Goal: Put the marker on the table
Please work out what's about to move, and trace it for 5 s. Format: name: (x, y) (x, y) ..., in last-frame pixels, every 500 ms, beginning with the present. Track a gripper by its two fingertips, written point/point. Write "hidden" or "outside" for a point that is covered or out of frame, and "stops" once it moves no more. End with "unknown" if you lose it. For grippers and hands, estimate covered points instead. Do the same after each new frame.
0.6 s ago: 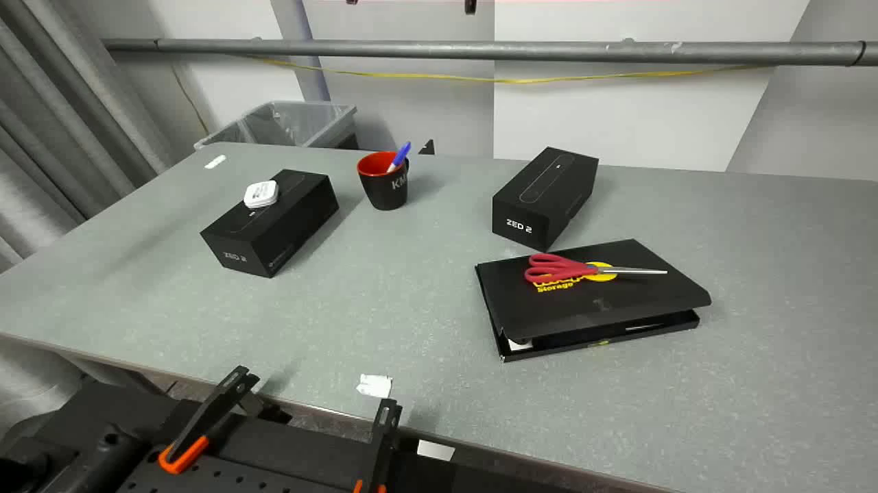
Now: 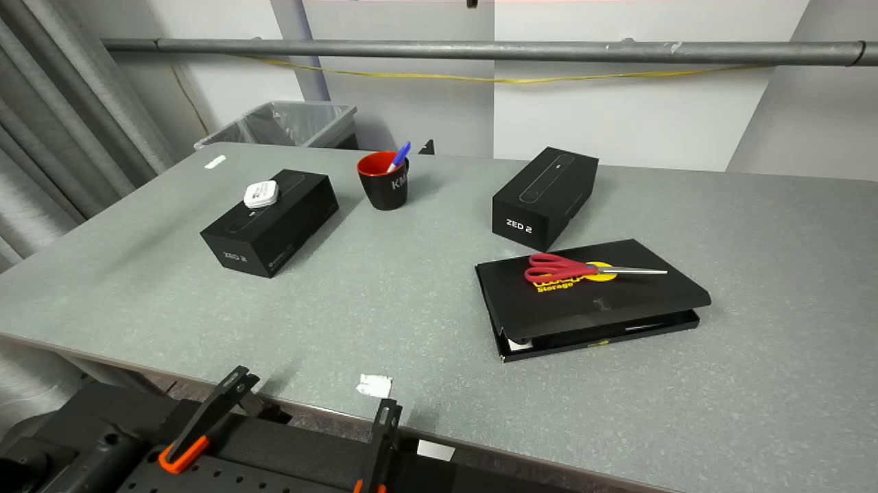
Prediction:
gripper: outside (419, 9)/(345, 7) (397, 38)/(337, 32) (399, 43)/(341, 36) (409, 103)/(360, 96) (406, 130)/(364, 125) (411, 139)/(369, 134) (430, 148)/(390, 143) (428, 147)/(390, 142) (414, 150)/(392, 146) (404, 139)/(400, 138)

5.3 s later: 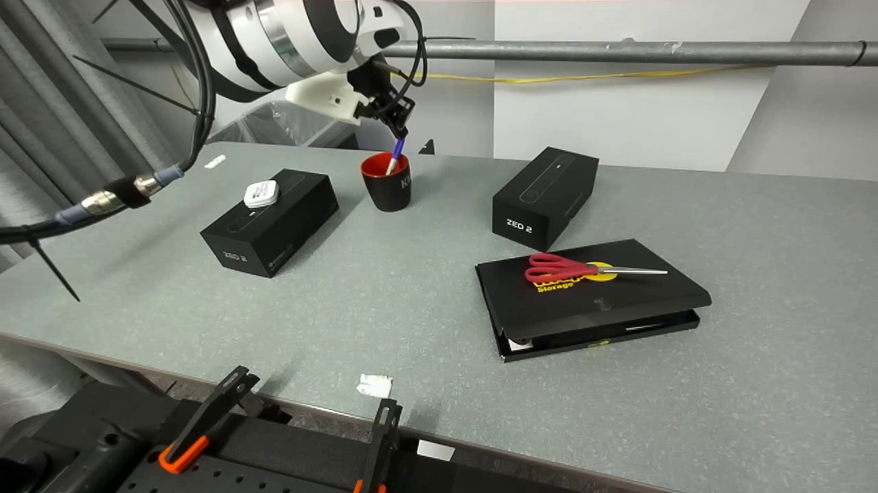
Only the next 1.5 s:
blue-capped marker: (391, 166) (390, 159) (392, 160) (423, 210)
gripper: (401, 135)/(399, 134) (391, 85)/(389, 84) (409, 125)/(407, 125) (451, 192)/(449, 192)

